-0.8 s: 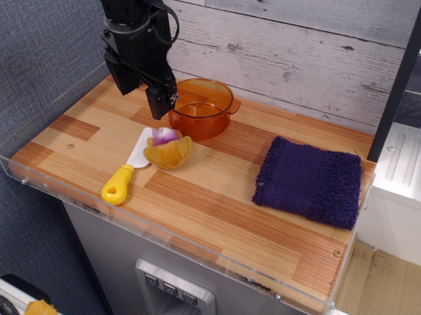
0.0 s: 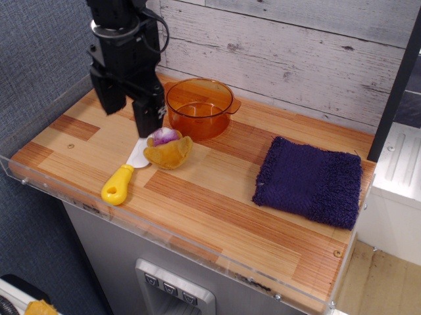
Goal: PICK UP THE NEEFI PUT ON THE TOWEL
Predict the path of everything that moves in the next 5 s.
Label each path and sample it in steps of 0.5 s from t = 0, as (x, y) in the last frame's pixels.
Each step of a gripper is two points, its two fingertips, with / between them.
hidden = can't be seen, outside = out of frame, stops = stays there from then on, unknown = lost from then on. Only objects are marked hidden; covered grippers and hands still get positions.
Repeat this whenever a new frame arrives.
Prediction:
toy knife with yellow handle: (128, 167) (128, 167) (128, 167) (128, 167) (133, 168) (143, 172) (144, 170) (129, 156) (126, 138) (173, 127) (236, 141)
plush taco with purple filling: (168, 149) (168, 149) (168, 149) (168, 149) (169, 149) (180, 149) (189, 148) stops
black robot gripper: (113, 112)/(147, 136) (93, 166)/(131, 188) (78, 187)/(122, 201) (82, 190)/(129, 202) (103, 187)/(141, 199) (117, 186)/(143, 197) (117, 175)/(141, 186) (103, 155)/(128, 167) (98, 135)/(123, 148) (142, 121)/(164, 138) (205, 130)/(222, 148)

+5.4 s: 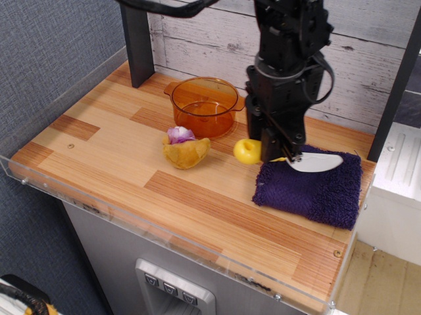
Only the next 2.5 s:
toy knife with yellow handle: (287, 157) (279, 161) (258, 161) (253, 159) stops
black robot gripper: (257, 140)/(268, 161) (250, 148)/(264, 170) (232, 152)/(253, 180) (226, 139)/(252, 174) (217, 128)/(243, 162) (205, 127)/(230, 157)

